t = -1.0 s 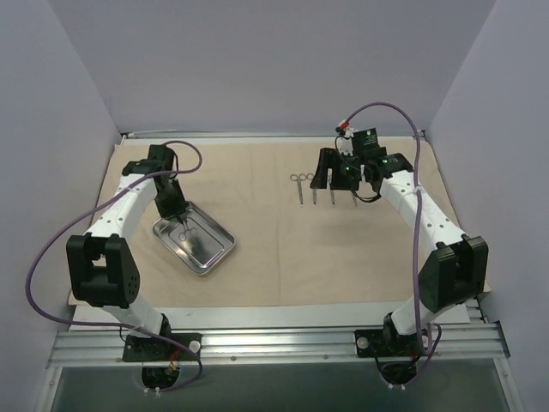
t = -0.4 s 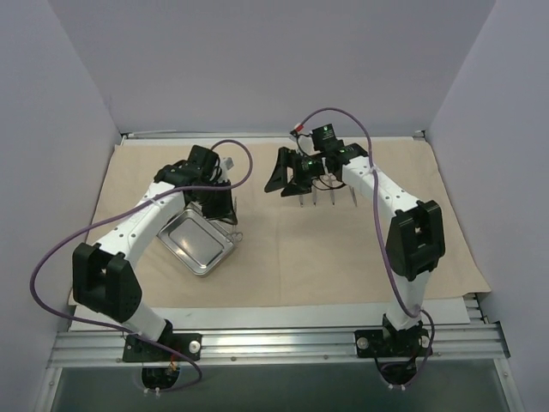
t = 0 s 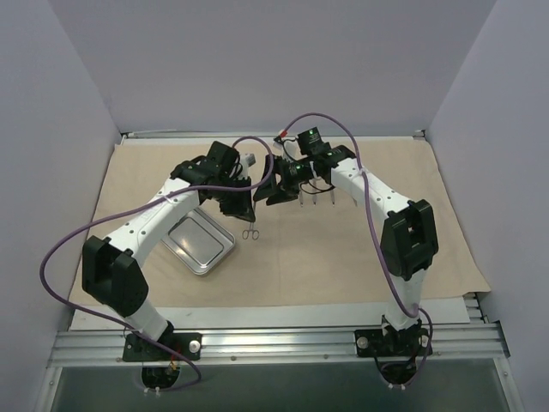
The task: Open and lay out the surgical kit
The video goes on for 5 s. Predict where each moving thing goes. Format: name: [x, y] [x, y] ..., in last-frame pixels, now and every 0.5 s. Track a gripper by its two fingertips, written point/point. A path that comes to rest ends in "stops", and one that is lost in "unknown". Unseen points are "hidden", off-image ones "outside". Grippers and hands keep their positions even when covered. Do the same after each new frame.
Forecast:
steel ring-handled forceps: [252, 221] [259, 223] [271, 210] [274, 201] [273, 205] [274, 217] [283, 244] [288, 258] hidden hidden [333, 203]
robot's left gripper: [253, 219]/[254, 219] [258, 219]/[259, 219] [251, 214]/[263, 214] [259, 209]/[270, 209] [265, 210]/[265, 210] [266, 227]/[266, 227] [275, 255]/[275, 255] [284, 267]/[284, 267] [284, 265]/[284, 265] [275, 250]/[281, 247] [229, 213]/[239, 208]
robot's right gripper: [255, 199]/[267, 203] [257, 209]/[259, 210] [270, 194]/[272, 195] [272, 180]/[273, 182] [272, 177]/[280, 182] [295, 212]/[309, 198] [306, 231]/[307, 212] [294, 264]/[288, 246] [298, 261]/[292, 249] [302, 251]/[300, 246] [335, 214]/[338, 210]

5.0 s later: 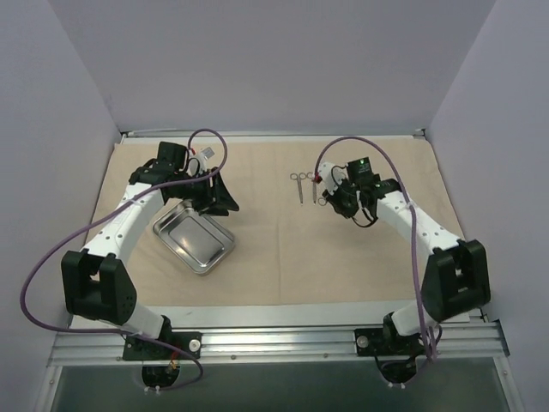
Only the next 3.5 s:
steel ring-handled forceps: [333, 203] [374, 176] [371, 180] [370, 183] stops
robot's left gripper: [229, 213]/[238, 208] [226, 213]/[235, 209] [223, 213]/[232, 209] [222, 216]/[231, 210] [221, 216]/[230, 211] [221, 218]/[229, 212] [215, 225]/[232, 213] unknown
robot's right gripper: [337, 211]/[340, 208] [371, 180]/[375, 179] [370, 185]/[374, 184] [369, 187]/[373, 187] [369, 187]/[374, 187] [366, 187]/[375, 186] [341, 171]/[372, 171] unknown

